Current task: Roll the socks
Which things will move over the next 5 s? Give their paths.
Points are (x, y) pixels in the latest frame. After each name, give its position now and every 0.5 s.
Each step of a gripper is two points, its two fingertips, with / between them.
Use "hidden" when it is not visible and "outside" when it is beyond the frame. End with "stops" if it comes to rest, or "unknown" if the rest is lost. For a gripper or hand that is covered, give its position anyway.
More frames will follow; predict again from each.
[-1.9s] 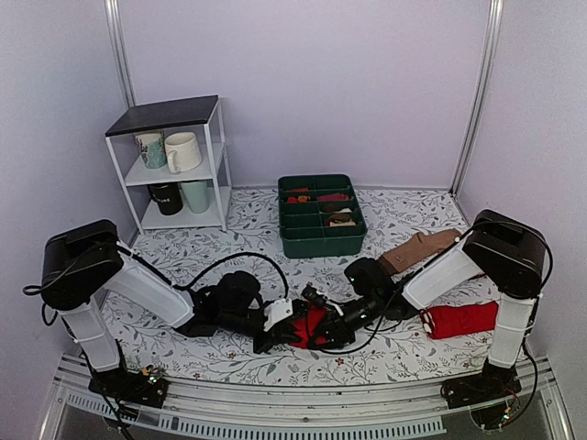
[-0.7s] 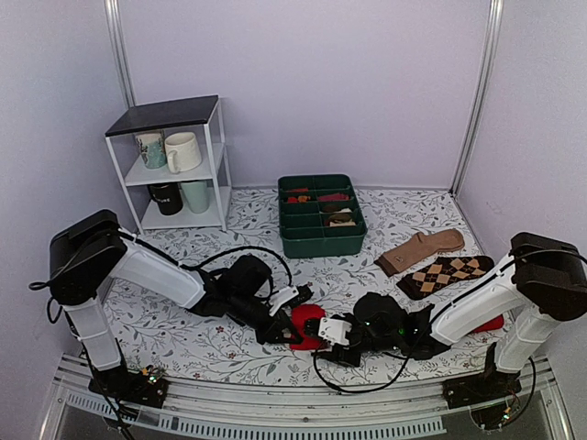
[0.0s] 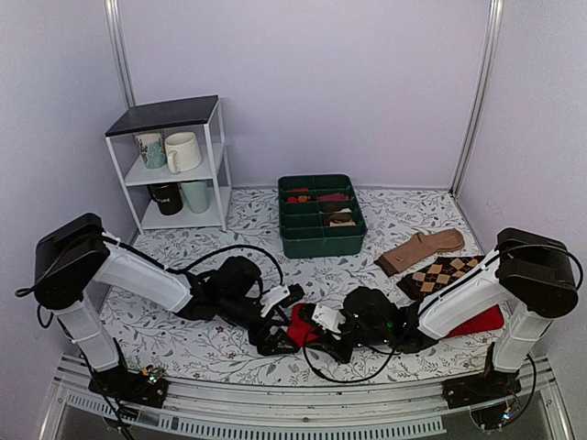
red sock: (305, 325) (301, 325) (299, 325) (299, 327) (299, 328) (296, 326) (295, 326) (294, 326) (292, 326) (283, 330) (283, 329)
robot's left gripper: (289, 324)/(298, 348) (284, 317)/(289, 354) (288, 322)/(292, 359) (291, 332)/(293, 349) (291, 338)/(291, 340) (290, 337)/(291, 339) (290, 338)/(291, 340) (290, 338)/(291, 340) (289, 337)/(290, 339) (275, 331)/(278, 339) (271, 332)/(273, 348)
robot's right gripper: (308, 344)/(311, 337) (306, 342)/(308, 337) (306, 342)/(308, 338) (306, 346)/(307, 342) (305, 345)/(307, 341) (324, 341)/(330, 327) (305, 351)/(308, 328) (300, 348)/(302, 328) (295, 339)/(297, 330) (290, 338)/(291, 332) (285, 338)/(287, 334)

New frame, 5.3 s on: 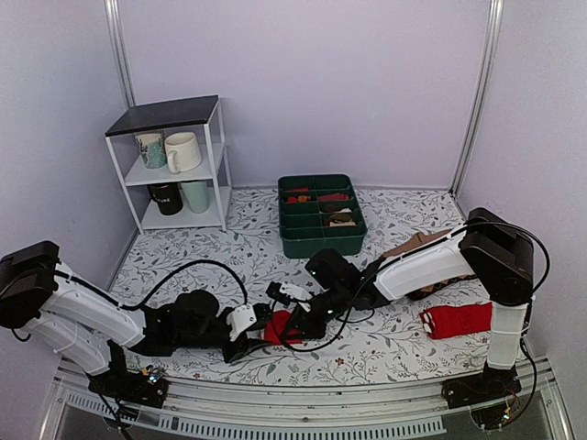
red sock: (283, 328) (283, 328) (285, 330) (290, 331) (293, 332) (296, 333) (296, 334) (292, 333) stops
robot's left gripper: (265, 327)/(270, 343) (268, 333)/(271, 340) (275, 339)/(275, 340) (278, 339)/(279, 340) (285, 341)/(286, 342) (285, 342)/(286, 342) (286, 341)/(286, 342) (281, 334)/(285, 341) (269, 331)/(275, 350) (273, 328)/(278, 348) (277, 336)/(278, 337)
robot's right gripper: (285, 338)/(287, 334) (286, 339)/(287, 335) (294, 339)/(299, 328) (314, 330)/(318, 310) (302, 337)/(302, 316) (301, 353)/(300, 333) (297, 349)/(298, 328) (292, 340)/(293, 332) (287, 339)/(288, 333) stops

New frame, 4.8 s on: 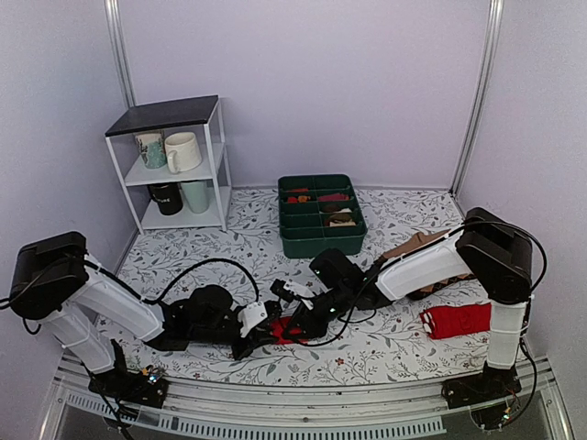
red sock: (289, 331) (291, 331) (294, 334) (295, 336) (296, 337) (296, 340) (296, 342) (309, 292) (331, 197) (340, 210) (336, 222)
robot's left gripper: (276, 334)/(278, 339) (281, 337)/(282, 339) (281, 340)/(282, 342) (282, 342)/(283, 344) (282, 342)/(283, 344) (283, 345)/(284, 347) (274, 335)/(277, 342) (254, 292)/(265, 315) (233, 259)/(255, 294) (234, 241)/(257, 272) (236, 245)/(257, 276)
robot's right gripper: (287, 339)/(289, 335) (290, 340)/(297, 328) (307, 323)/(321, 303) (302, 331)/(308, 313) (295, 344)/(302, 327) (294, 351)/(297, 341) (293, 346)/(295, 343) (309, 318)/(312, 316) (332, 196)/(335, 193) (342, 213)/(344, 207) (343, 229)/(343, 222)

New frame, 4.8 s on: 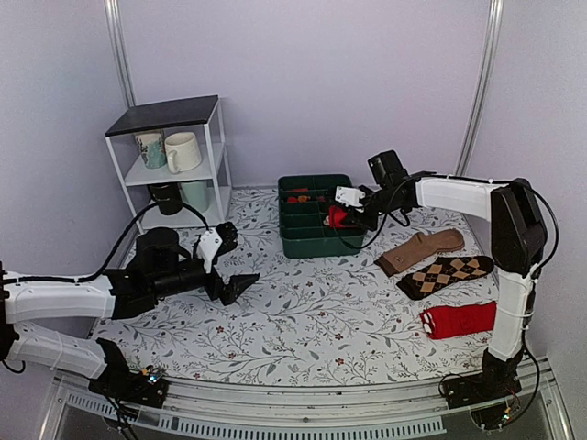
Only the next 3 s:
red sock: (339, 217) (330, 232) (320, 251) (316, 264) (318, 263) (320, 266) (321, 269)
green divided organizer bin: (321, 215) (317, 220) (313, 232) (313, 240) (320, 239) stops
robot's left gripper: (236, 246)/(257, 276) (234, 244)/(255, 275) (228, 248)/(249, 279) (227, 247)/(249, 279) (228, 249)/(248, 280) (227, 248)/(248, 280) (223, 247)/(247, 276)
robot's right gripper: (342, 221)/(343, 214) (339, 234)/(339, 228) (319, 269)/(319, 262) (318, 274)/(320, 269) (313, 272)/(319, 260) (310, 269)/(319, 257) (312, 243)/(333, 226)

